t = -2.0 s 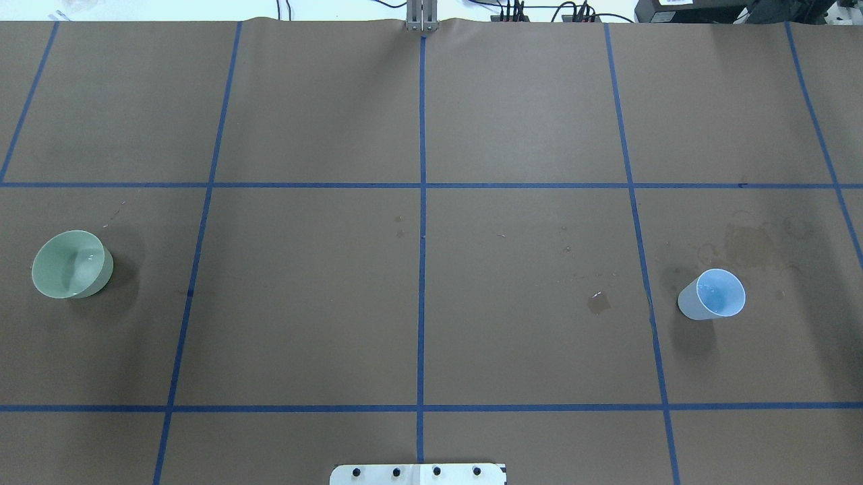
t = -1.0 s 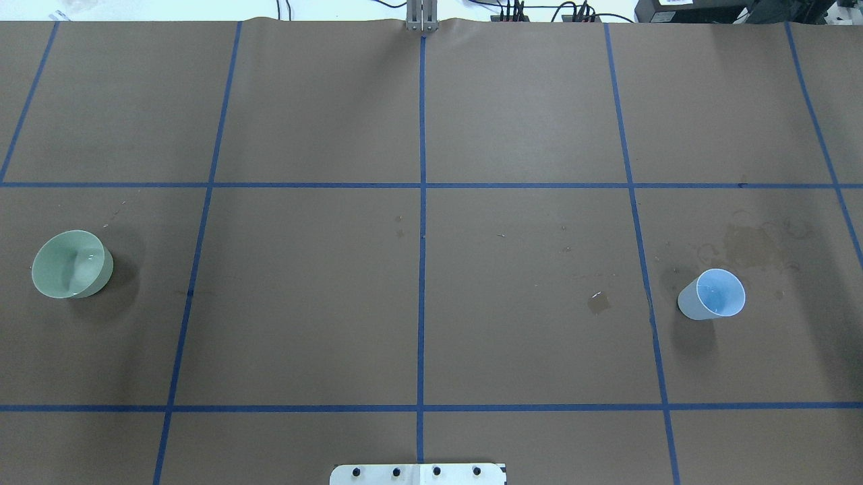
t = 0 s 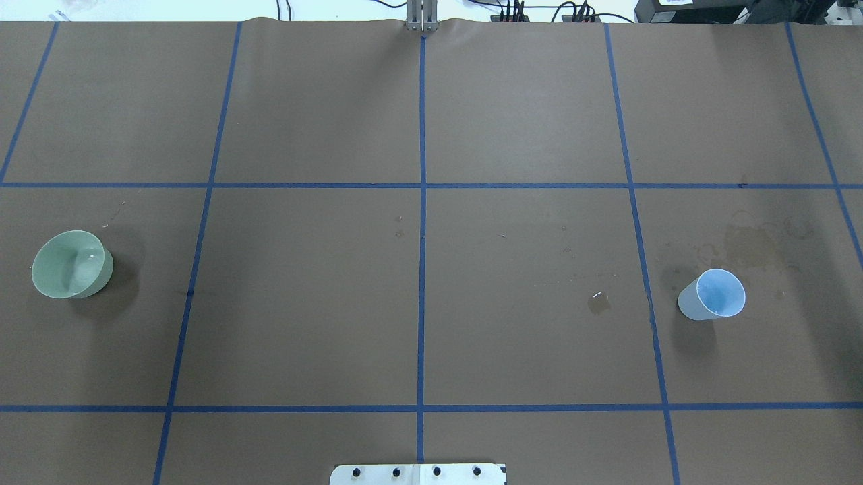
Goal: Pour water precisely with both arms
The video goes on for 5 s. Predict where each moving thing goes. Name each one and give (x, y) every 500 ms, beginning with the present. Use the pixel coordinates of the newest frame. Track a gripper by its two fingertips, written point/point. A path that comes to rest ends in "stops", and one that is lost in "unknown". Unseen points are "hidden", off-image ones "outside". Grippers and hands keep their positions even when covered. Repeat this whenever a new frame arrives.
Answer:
pale green bowl: (73, 264) (73, 264) (73, 264) (75, 263) (85, 257) (95, 250) (169, 194) (276, 175) (393, 207) (419, 220) (419, 222)
robot's left gripper: outside outside outside/(32, 247) (17, 260)/(60, 262) (42, 271)/(63, 273) (62, 274)/(63, 274) (123, 207)/(124, 207) (283, 197)/(285, 196) (375, 221)/(376, 221) (390, 234)/(392, 234) (377, 222)/(402, 213)

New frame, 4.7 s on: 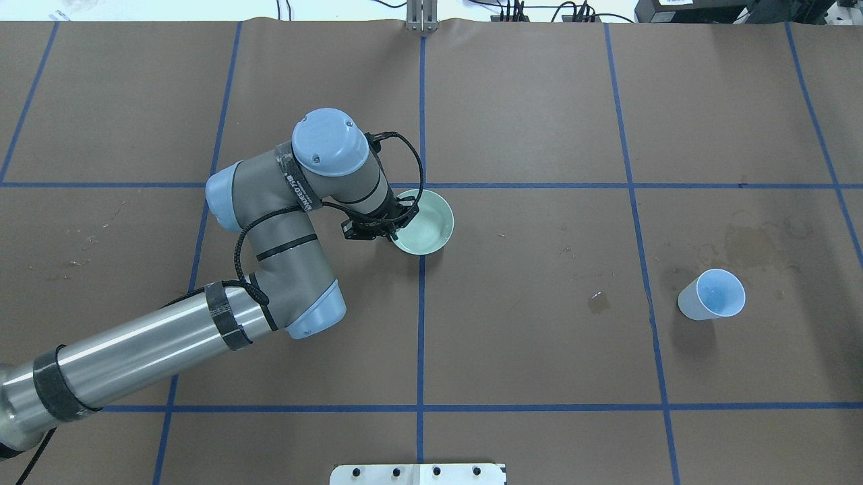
robot's left gripper: (390, 234)/(391, 233) (361, 206)/(400, 191) (286, 189)/(341, 168) (246, 198)/(302, 177) (229, 207)/(285, 186) (225, 210)/(281, 189) (216, 215)/(271, 195) stops
robot's right gripper: outside outside outside outside (860, 230)/outside (797, 247)/outside (731, 293)/(796, 304) (702, 318)/(764, 328) (696, 324)/(755, 334) (687, 322)/(743, 330) (687, 319)/(743, 327)

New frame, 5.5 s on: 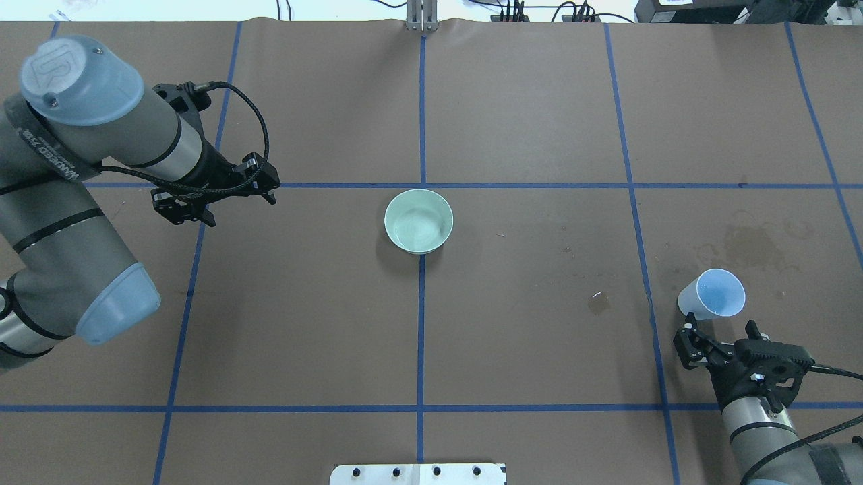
light blue cup: (712, 295) (712, 295) (712, 295) (714, 293) (717, 292) (720, 291) (703, 284) (704, 280) (708, 260) (711, 230) (696, 201)
robot's right gripper: (691, 316)/(747, 324) (691, 311)/(747, 319) (684, 305)/(740, 314) (687, 299)/(742, 308) (690, 295)/(746, 304) (690, 292)/(745, 301) (667, 282)/(721, 291) (671, 275)/(723, 284) (682, 257)/(723, 264) (684, 220)/(726, 222) (666, 197)/(708, 186)

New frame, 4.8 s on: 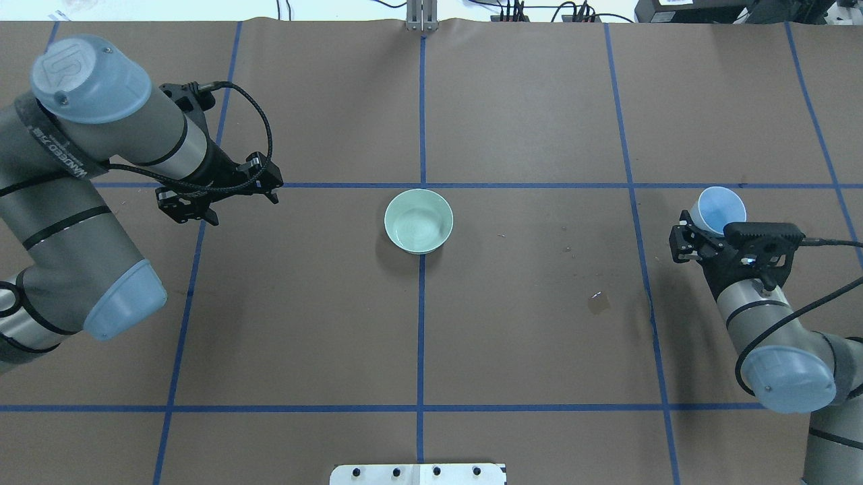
light blue cup: (716, 213) (665, 181) (574, 165) (517, 192) (472, 223) (469, 238) (453, 248) (449, 251) (445, 256) (435, 252) (434, 242)
robot's left gripper: (218, 218)/(273, 198) (215, 213)/(270, 196) (167, 191)/(224, 182) (114, 166)/(172, 163) (95, 155)/(154, 153) (93, 155)/(152, 153) (91, 155)/(150, 154) (88, 157)/(147, 156) (85, 160)/(144, 158) stops
robot's right gripper: (678, 205)/(721, 200) (620, 183)/(659, 168) (537, 184)/(575, 167) (478, 231)/(511, 208) (453, 238)/(485, 214) (456, 251)/(486, 227) (437, 259)/(467, 234) (434, 263)/(464, 239) (431, 270)/(463, 247) (419, 265)/(452, 244) (425, 262)/(459, 243)

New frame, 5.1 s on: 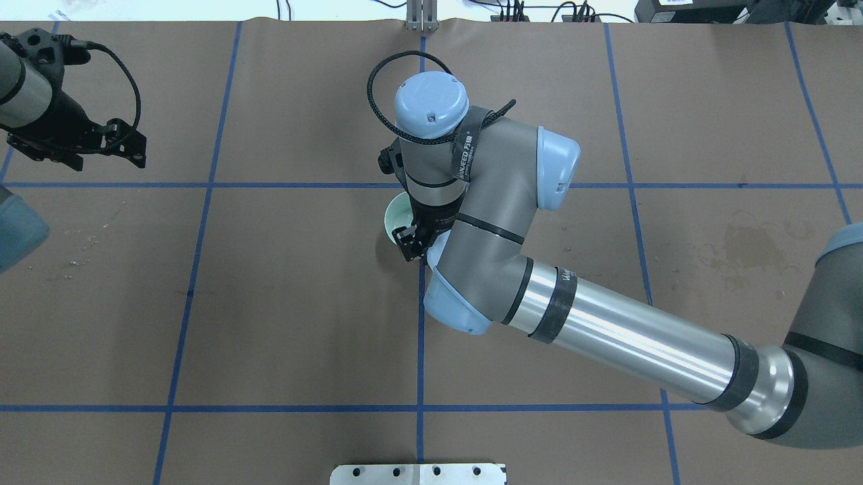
light blue cup: (434, 240) hidden hidden (449, 222) (463, 162) (514, 127) (617, 121) (699, 175) (712, 217) (695, 244) (688, 250)
robot's right gripper: (424, 261)/(458, 243) (416, 259)/(450, 241) (416, 256)/(451, 238) (430, 224)/(467, 209) (440, 164)/(481, 157) (494, 125)/(537, 125) (626, 132)/(670, 138) (690, 191)/(732, 196) (681, 225)/(720, 228) (667, 240)/(705, 242) (660, 245)/(704, 246)

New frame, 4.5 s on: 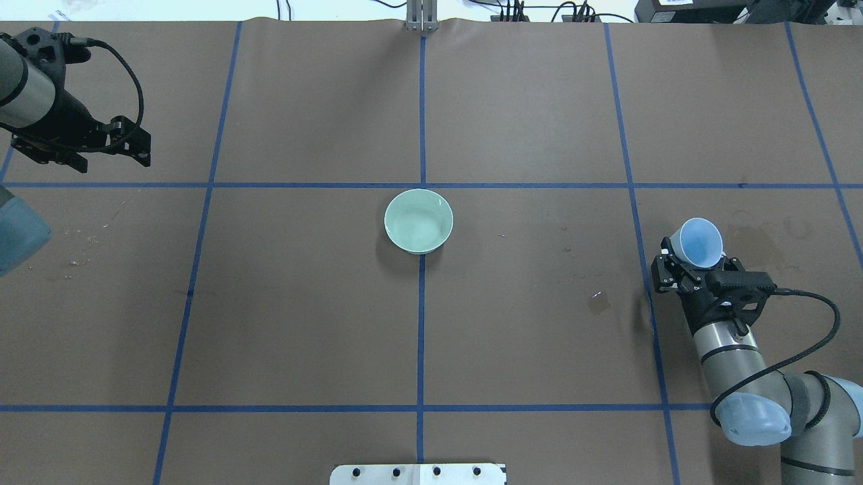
robot's left gripper: (87, 166)/(146, 161) (87, 165)/(146, 161) (87, 165)/(146, 160) (87, 165)/(146, 160) (87, 167)/(146, 162) (87, 166)/(146, 162) (99, 165)/(157, 159) (201, 191)/(253, 176) (312, 198)/(361, 178) (357, 213)/(404, 195) (364, 229)/(409, 214)
robot's right gripper: (666, 241)/(705, 242) (659, 245)/(705, 246) (656, 244)/(707, 246) (656, 246)/(707, 248) (659, 248)/(710, 250) (676, 258)/(729, 258) (689, 259)/(746, 256) (712, 232)/(773, 226) (778, 184)/(841, 176) outside outside

